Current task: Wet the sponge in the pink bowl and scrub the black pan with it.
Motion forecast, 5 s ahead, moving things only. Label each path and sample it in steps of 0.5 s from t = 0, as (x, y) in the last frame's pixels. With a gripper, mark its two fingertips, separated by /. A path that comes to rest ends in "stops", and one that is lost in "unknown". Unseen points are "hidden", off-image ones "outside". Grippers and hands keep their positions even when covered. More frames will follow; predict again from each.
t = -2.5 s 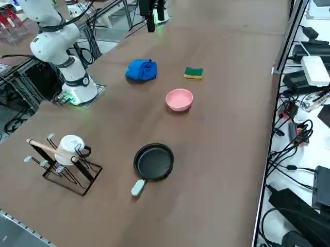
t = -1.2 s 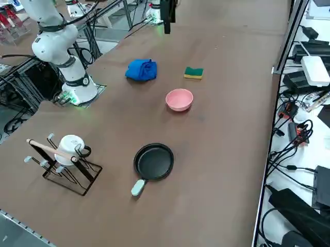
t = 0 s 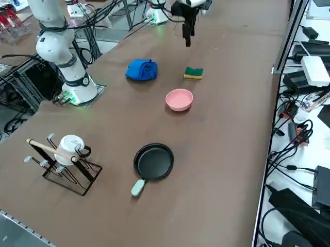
gripper: (188, 46)/(193, 36) (189, 59)/(192, 49) (193, 66)/(195, 56) (195, 70)/(197, 61) (196, 76)/(197, 66) (196, 77)/(197, 67) (195, 77)/(197, 68) (194, 79)/(196, 69) (194, 79)/(196, 70) (197, 75)/(199, 70) (192, 74)/(195, 69)

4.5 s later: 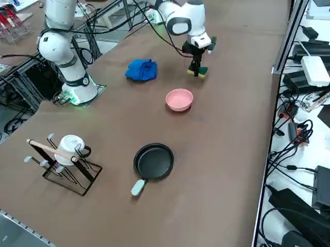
green and yellow sponge: (197, 71) (191, 78) (185, 85) (181, 90) (178, 95) (176, 98) stops
gripper: (197, 75)/(199, 70) (192, 74)/(195, 69) (183, 91)/(186, 84) (177, 95)/(180, 89) (175, 100)/(179, 94) (173, 104)/(177, 98) (173, 107)/(177, 101) (175, 109)/(179, 103) stops

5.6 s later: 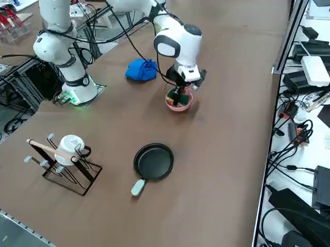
green and yellow sponge: (177, 98) (176, 92) (170, 100) (158, 123) (146, 147) (150, 153) (153, 159) (153, 160) (151, 158) (143, 167) (147, 164)
gripper: (175, 104)/(179, 98) (176, 96)/(179, 90) (169, 102)/(173, 95) (153, 126)/(158, 117) (144, 153)/(149, 143) (148, 166)/(152, 156) (151, 169)/(155, 159) (155, 164)/(159, 154) (150, 163)/(153, 153) (142, 171)/(146, 160) (147, 175)/(150, 165)

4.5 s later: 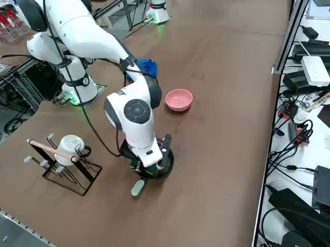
green and yellow sponge: (143, 167) (147, 164) (150, 162) (154, 159) (150, 163) (145, 167) (150, 164) (151, 159) (149, 157) (147, 165) (147, 165)
gripper: (142, 171)/(146, 160) (147, 175)/(150, 165) (155, 169)/(157, 159) (152, 163)/(154, 153) (145, 162)/(147, 152) (143, 172)/(146, 161) (150, 170)/(151, 160) (153, 163)/(154, 153) (147, 160)/(149, 150) (142, 171)/(144, 160) (148, 173)/(150, 162)

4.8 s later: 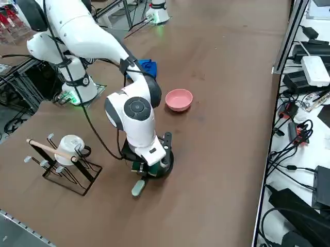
green and yellow sponge: (146, 168) (148, 162) (149, 157) (151, 152) (153, 153) (159, 145) (178, 110) (190, 86) (196, 71) (200, 61) (198, 65)
gripper: (145, 173)/(147, 162) (151, 171)/(153, 161) (154, 160)/(156, 150) (148, 157)/(151, 147) (148, 160)/(151, 150) (156, 156)/(159, 145) (176, 122)/(178, 112) (192, 87)/(194, 79) (201, 68)/(203, 62) (198, 67)/(201, 62) (195, 71)/(197, 66)

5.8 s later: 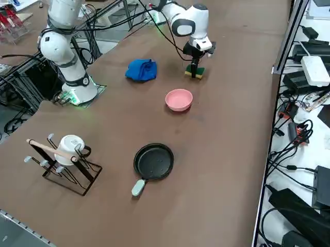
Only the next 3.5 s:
gripper: (194, 77)/(196, 72) (194, 78)/(196, 70) (194, 77)/(198, 68) (203, 68)/(207, 59) (206, 57)/(213, 47) (200, 55)/(206, 45) (188, 52)/(196, 40) (174, 41)/(183, 29)

